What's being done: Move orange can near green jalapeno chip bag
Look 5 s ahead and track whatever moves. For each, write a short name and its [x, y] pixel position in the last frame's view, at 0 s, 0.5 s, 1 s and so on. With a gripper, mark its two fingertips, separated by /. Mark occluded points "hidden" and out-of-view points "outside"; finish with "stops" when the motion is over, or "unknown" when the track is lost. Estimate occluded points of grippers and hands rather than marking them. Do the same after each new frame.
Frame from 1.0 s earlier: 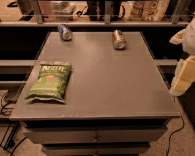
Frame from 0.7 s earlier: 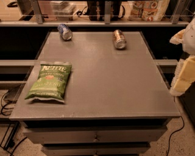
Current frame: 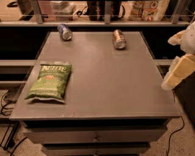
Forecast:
orange can: [119, 39] [119, 39] [119, 39] [119, 39] [119, 39] [119, 39] [119, 39] [119, 39] [119, 39] [117, 38] [110, 39]
robot gripper: [165, 87]/[169, 41] [150, 76]/[162, 41] [137, 63]/[157, 39] [133, 62]/[154, 38] [124, 59]/[146, 38] [113, 54]/[135, 39] [108, 50]/[128, 37] [105, 46]/[123, 35] [105, 42]/[121, 32] [110, 39]/[119, 33] [106, 39]/[111, 33]

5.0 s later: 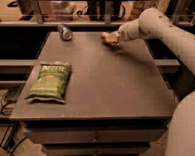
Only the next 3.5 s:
orange can: [110, 39] [102, 38] [89, 38] [85, 42] [81, 45] [76, 50] [67, 56] [70, 56]
robot gripper: [106, 39]/[111, 33] [99, 38]/[103, 33] [88, 39]/[93, 31] [85, 42]/[89, 35] [81, 45]/[84, 38] [76, 50]/[79, 43] [68, 56]/[71, 49] [65, 63]/[76, 49]

